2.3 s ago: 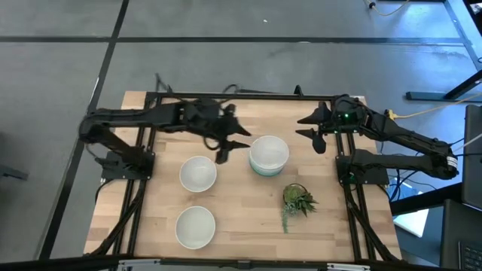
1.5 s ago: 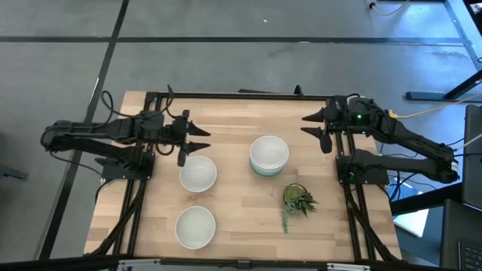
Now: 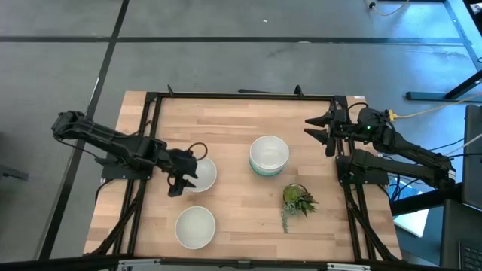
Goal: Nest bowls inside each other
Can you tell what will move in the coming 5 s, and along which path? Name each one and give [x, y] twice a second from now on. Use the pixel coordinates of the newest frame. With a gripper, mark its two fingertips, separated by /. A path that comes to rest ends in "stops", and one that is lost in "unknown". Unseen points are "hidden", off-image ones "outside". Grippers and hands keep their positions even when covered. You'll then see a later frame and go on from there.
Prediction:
white bowl: [198, 174] [198, 174] [198, 174] [197, 173] [197, 172] [197, 168] [205, 153] [213, 139] [231, 131] [259, 138] [270, 147]
robot's left gripper: [198, 179]/[196, 187] [195, 186]/[193, 194] [191, 186]/[190, 194] [191, 186]/[191, 194] [188, 184]/[188, 191] [188, 185]/[188, 188] [190, 184]/[190, 184] [203, 167]/[203, 167] [228, 146]/[228, 146] [256, 156]/[256, 156] [265, 164]/[265, 164]

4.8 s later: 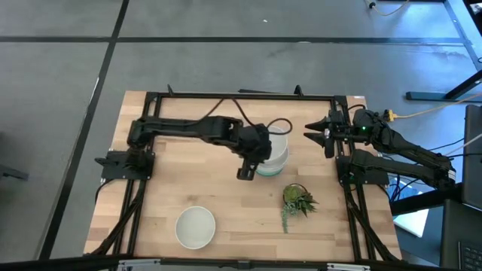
robot's left gripper: [263, 161]/[263, 161] [266, 164]/[266, 165] [267, 162]/[265, 169] [247, 159]/[245, 167] [209, 175]/[209, 183] [193, 205]/[191, 213] [193, 205]/[191, 212] [197, 203]/[196, 211] [199, 207]/[198, 214] stops

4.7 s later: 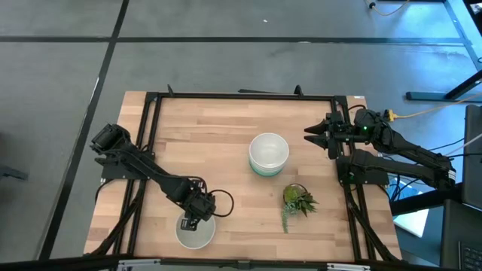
off-white bowl: [195, 227] [200, 220] [214, 197] [239, 158] [260, 139] [265, 144] [267, 148] stops
robot's left gripper: [200, 206]/[199, 213] [200, 209]/[200, 209] [213, 182]/[213, 182] [237, 122]/[237, 122] [258, 124]/[258, 124] [262, 130]/[262, 130] [263, 134]/[263, 134] [262, 135]/[262, 136] [262, 132]/[264, 138] [264, 101]/[265, 109] [237, 103]/[236, 114]
robot's right gripper: [304, 137]/[304, 131] [304, 137]/[304, 131] [304, 138]/[304, 131] [305, 141]/[304, 134] [305, 142]/[304, 135] [305, 145]/[304, 138] [305, 146]/[304, 139] [306, 147]/[304, 140] [306, 147]/[304, 140] [310, 143]/[309, 135] [321, 125]/[323, 116]

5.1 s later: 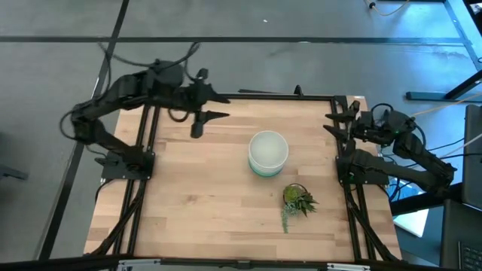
robot's left gripper: [230, 102]/[230, 114] [197, 108]/[199, 118] [187, 120]/[190, 128] stops
robot's right gripper: [323, 125]/[324, 116] [323, 124]/[326, 114] [309, 130]/[311, 121] stops

